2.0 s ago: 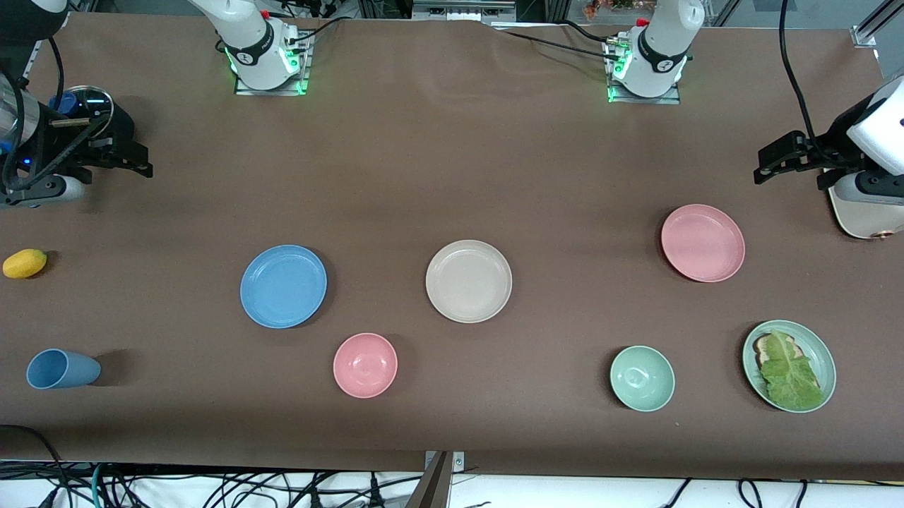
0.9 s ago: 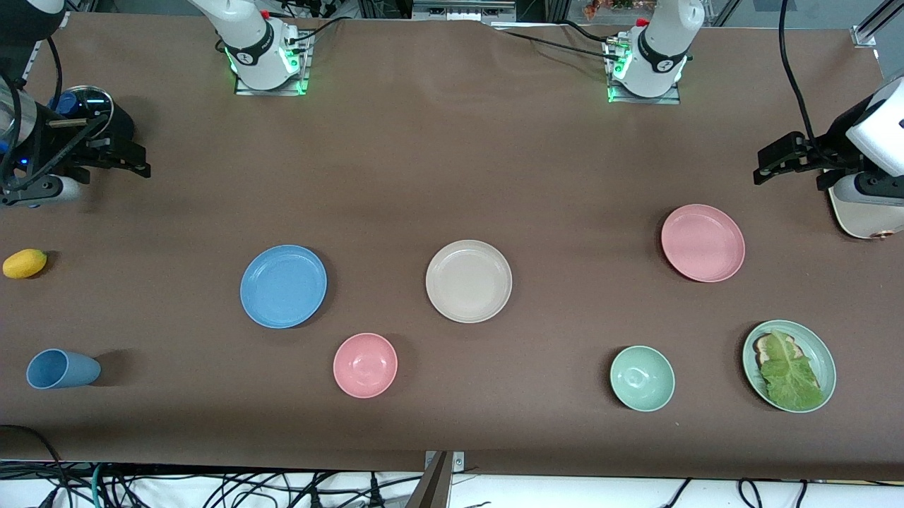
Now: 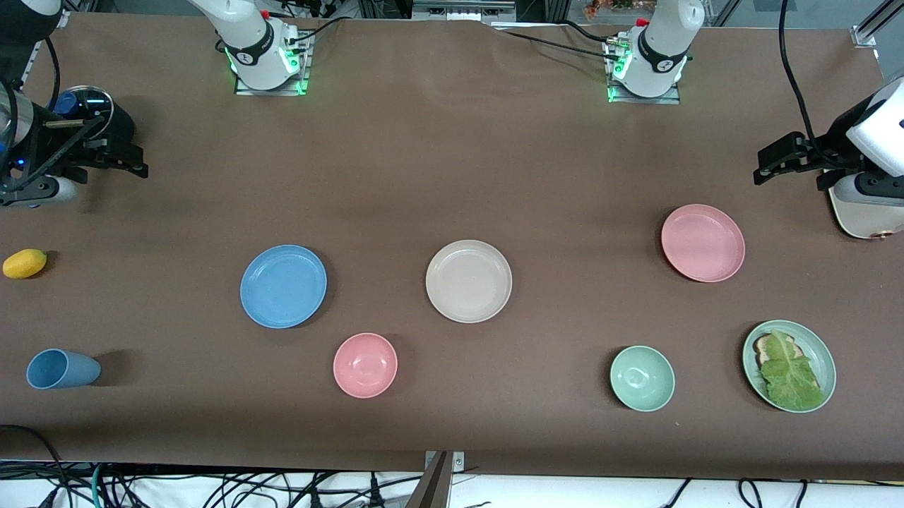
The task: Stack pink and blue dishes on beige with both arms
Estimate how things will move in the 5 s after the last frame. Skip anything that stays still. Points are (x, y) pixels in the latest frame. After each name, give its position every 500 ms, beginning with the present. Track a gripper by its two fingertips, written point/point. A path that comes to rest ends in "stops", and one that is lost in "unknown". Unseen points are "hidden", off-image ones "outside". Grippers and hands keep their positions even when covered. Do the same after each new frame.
robot's left gripper: (758, 178)/(817, 183) (758, 178)/(817, 183) (758, 178)/(817, 183) (758, 178)/(817, 184) (759, 179)/(817, 184) (759, 179)/(817, 185) (739, 208)/(794, 213) (678, 255)/(725, 261) (669, 280)/(711, 285) (713, 260)/(749, 268) (719, 236)/(749, 245)
robot's right gripper: (89, 178)/(144, 173) (91, 178)/(146, 173) (91, 179)/(146, 173) (102, 181)/(157, 174) (101, 181)/(157, 174) (99, 182)/(155, 175) (94, 189)/(151, 182) (93, 199)/(149, 193) (132, 233)/(182, 227) (154, 255)/(202, 249) (200, 296)/(241, 290)

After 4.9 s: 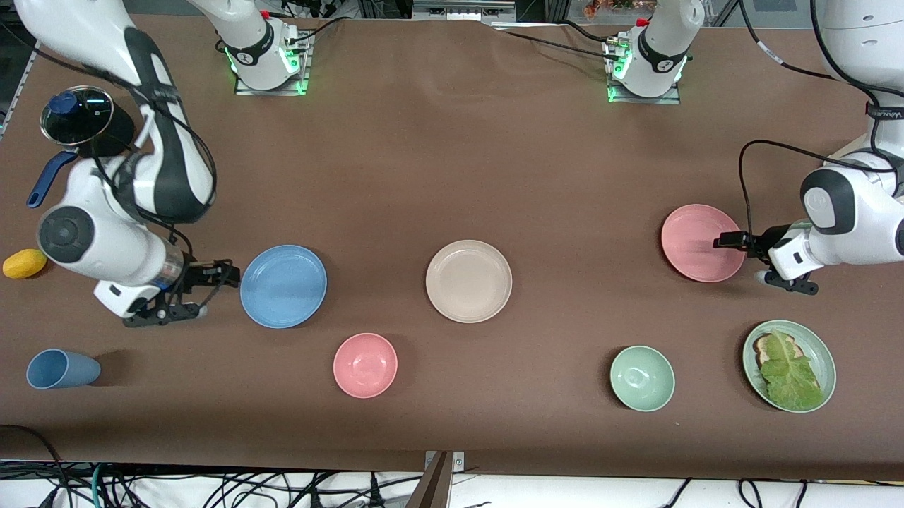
pink plate: (703, 243) (703, 243) (703, 243) (701, 239) (697, 234) (689, 235) (672, 245) (606, 259) (534, 273) (493, 280) (466, 283)
robot's left gripper: (716, 243)/(747, 252) (727, 222)/(757, 231) (732, 215)/(760, 222) (721, 225)/(746, 228) (725, 230)/(736, 231) (729, 232)/(730, 232) (709, 244)/(710, 244) (654, 257)/(656, 257) (570, 260)/(572, 260) (517, 270)/(518, 269) (499, 267)/(501, 266)
robot's right gripper: (192, 290)/(234, 284) (213, 300)/(252, 294) (226, 290)/(261, 285) (237, 289)/(249, 288) (237, 287)/(240, 286) (222, 288)/(224, 288) stops

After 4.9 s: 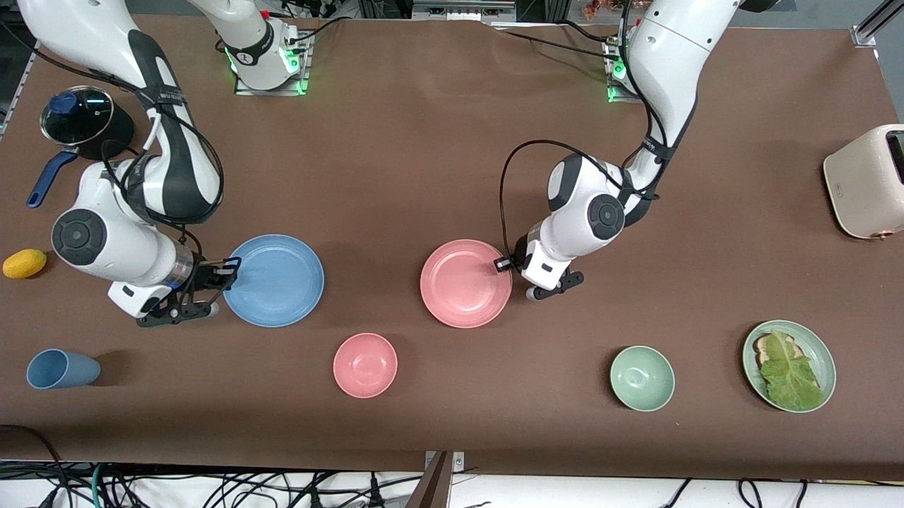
blue plate: (274, 281) (281, 280) (289, 280) (296, 279) (349, 277) (405, 274) (460, 271) (470, 278) stops
robot's left gripper: (499, 267)/(501, 266) (504, 268)/(505, 268) (504, 273)/(515, 270) (524, 272)/(562, 267) (629, 270)/(673, 272) (705, 249)/(759, 252) (756, 206)/(813, 206) (751, 198)/(810, 199) stops
robot's right gripper: (225, 286)/(226, 286) (226, 286)/(228, 286) (227, 286)/(229, 285) (245, 283)/(247, 283) (318, 264)/(319, 264) (390, 246)/(392, 247) (425, 252)/(426, 253) (434, 259)/(436, 259) (432, 263)/(437, 266) (417, 262)/(442, 273) (371, 276)/(409, 287)

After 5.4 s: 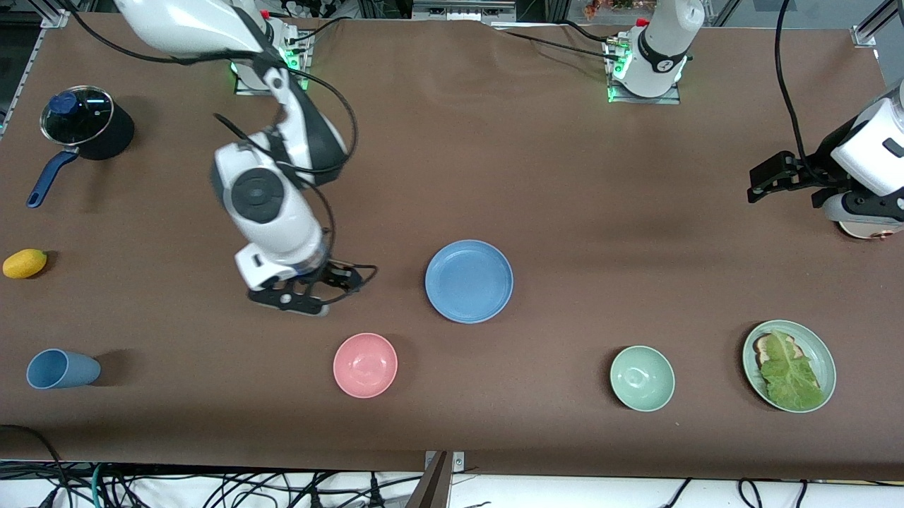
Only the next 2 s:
robot's right gripper: (307, 282)/(349, 292) (210, 244)/(259, 248) (125, 201)/(179, 201) (105, 185)/(159, 182) (105, 185)/(159, 182)

